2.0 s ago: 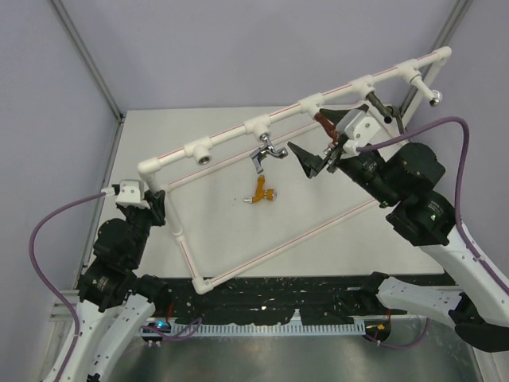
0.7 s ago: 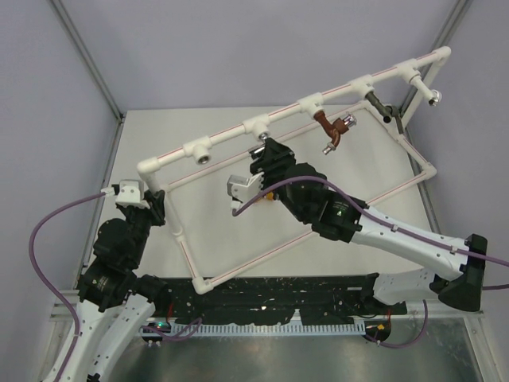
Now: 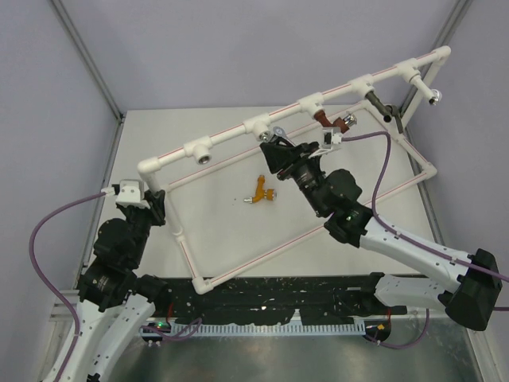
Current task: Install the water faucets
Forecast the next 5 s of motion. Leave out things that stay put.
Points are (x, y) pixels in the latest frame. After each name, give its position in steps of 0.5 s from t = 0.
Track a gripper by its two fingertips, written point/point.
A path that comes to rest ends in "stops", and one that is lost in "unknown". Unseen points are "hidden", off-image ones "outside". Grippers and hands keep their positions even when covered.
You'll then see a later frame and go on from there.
chrome lever faucet: (274, 143) (275, 145) (275, 146) (275, 146) (275, 145) (274, 147) (271, 151) (268, 152) stops
robot's right gripper: (264, 143)/(270, 142) (276, 131)/(292, 133) (287, 136)/(322, 113) (273, 165)/(277, 134) (276, 156)/(271, 131) (274, 146)/(272, 134) (263, 149)/(270, 140) (260, 146)/(265, 146) (282, 133)/(299, 131) (286, 148)/(315, 117) (273, 169)/(277, 138)

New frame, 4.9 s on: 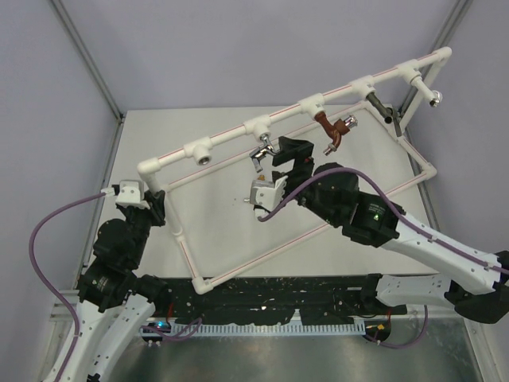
chrome lever faucet: (266, 152) (264, 150) (266, 146) (273, 144) (275, 146) (275, 146) (275, 146) (275, 146) (274, 148) (271, 151) (267, 152)
robot's right gripper: (274, 170)/(279, 138) (266, 155)/(265, 137) (260, 145)/(266, 136) (266, 139)/(273, 140) (290, 131)/(308, 132) (293, 144)/(327, 115) (278, 164)/(281, 134) (276, 155)/(271, 130) (273, 144)/(273, 136) (264, 148)/(274, 141) (263, 145)/(267, 147)

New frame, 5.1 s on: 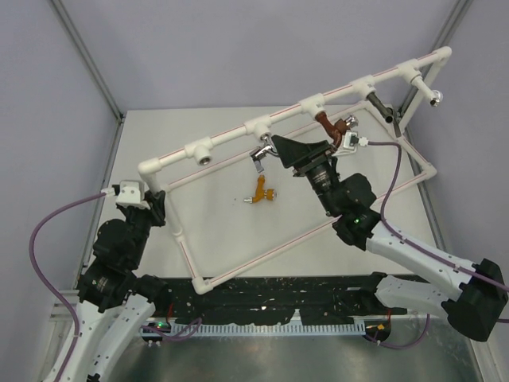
chrome lever faucet: (266, 152) (266, 152) (266, 152) (266, 151) (264, 148) (269, 143) (274, 144) (274, 145) stops
robot's right gripper: (274, 137)/(282, 140) (283, 142)/(314, 116) (276, 171)/(284, 138) (270, 158)/(269, 138) (268, 145)/(270, 138) (262, 142)/(269, 140) (278, 133)/(293, 132) (288, 149)/(318, 119) (282, 165)/(284, 139) (274, 150)/(270, 133) (268, 143)/(273, 133)

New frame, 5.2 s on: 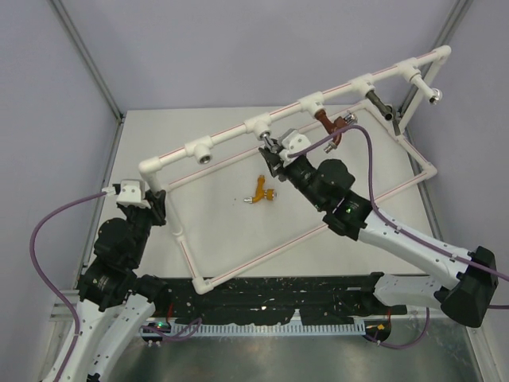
chrome lever faucet: (274, 150) (271, 151) (268, 152) (268, 152) (267, 151) (263, 150) (260, 148) (260, 148) (260, 148) (262, 150) (264, 151)
robot's right gripper: (262, 146)/(271, 139) (258, 144)/(266, 141) (291, 131)/(318, 113) (275, 164)/(281, 135) (265, 153)/(262, 137) (263, 150)/(265, 139) (267, 126)/(282, 115) (263, 140)/(282, 119) (231, 133)/(237, 124) (247, 150)/(248, 148) (265, 169)/(272, 160)

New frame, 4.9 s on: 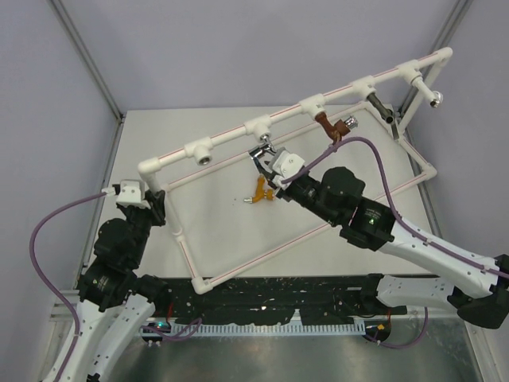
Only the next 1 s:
chrome lever faucet: (264, 152) (260, 144) (258, 140)
robot's left gripper: (154, 190)/(162, 190) (152, 182)/(160, 182) (138, 173)/(169, 169)
robot's right gripper: (261, 168)/(265, 161) (310, 190)/(333, 178) (350, 194)/(379, 192)

